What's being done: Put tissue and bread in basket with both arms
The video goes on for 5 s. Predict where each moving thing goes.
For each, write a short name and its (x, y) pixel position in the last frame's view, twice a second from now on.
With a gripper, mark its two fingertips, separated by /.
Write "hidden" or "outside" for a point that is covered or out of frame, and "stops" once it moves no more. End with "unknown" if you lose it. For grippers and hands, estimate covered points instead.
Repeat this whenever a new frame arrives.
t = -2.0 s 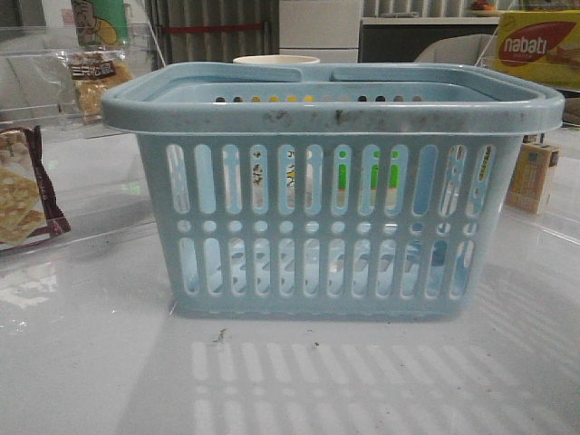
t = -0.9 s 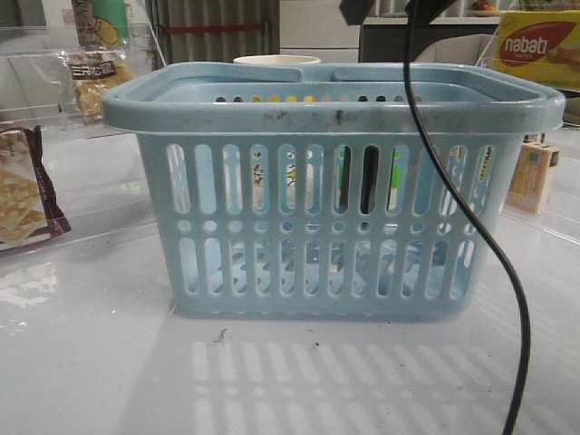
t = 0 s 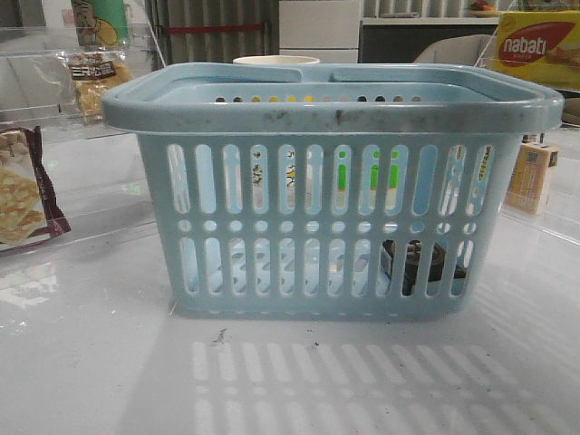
bread in clear wrapper: (97, 84) (97, 84) (97, 84) (97, 84) (102, 82) (96, 79) (107, 3) (248, 40) (310, 181) (309, 191) (309, 201)
left gripper: outside outside (0, 34)/(71, 42) (11, 62)/(81, 66) (54, 81)/(117, 80) (69, 79)/(96, 80) outside outside (243, 25)/(297, 37) outside outside

